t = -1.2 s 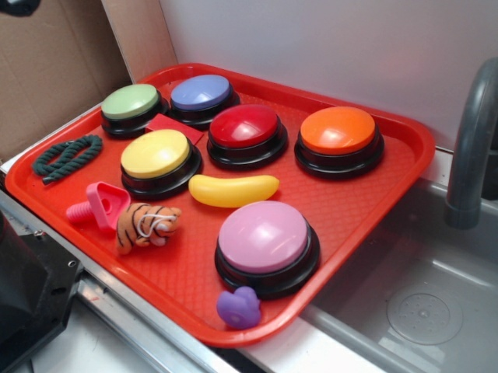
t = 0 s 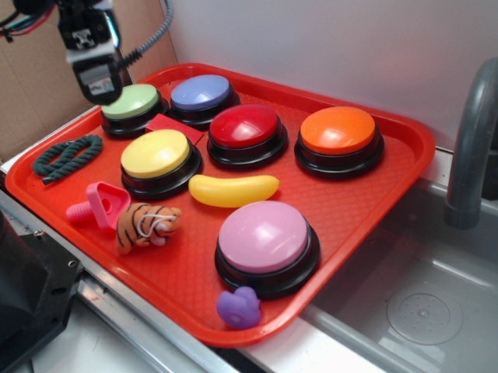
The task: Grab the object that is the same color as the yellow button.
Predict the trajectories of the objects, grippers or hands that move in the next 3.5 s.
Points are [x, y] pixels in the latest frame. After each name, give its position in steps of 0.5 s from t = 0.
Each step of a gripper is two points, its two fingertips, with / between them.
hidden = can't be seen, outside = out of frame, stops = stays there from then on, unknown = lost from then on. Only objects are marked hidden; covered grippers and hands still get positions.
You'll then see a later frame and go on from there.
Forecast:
yellow toy banana: [233, 190] [233, 190] [234, 191] [234, 192] [229, 198] [199, 165] [153, 105] [117, 58]
striped toy tiger: [146, 226] [146, 226] [145, 224] [141, 219] stops
robot's right gripper: [117, 55]/[123, 91] [181, 98]/[160, 138] [227, 146]/[191, 187] [249, 180]/[209, 222] [254, 202]/[217, 237] [237, 194]/[209, 222] [186, 123]/[177, 148] [133, 72]/[149, 89]

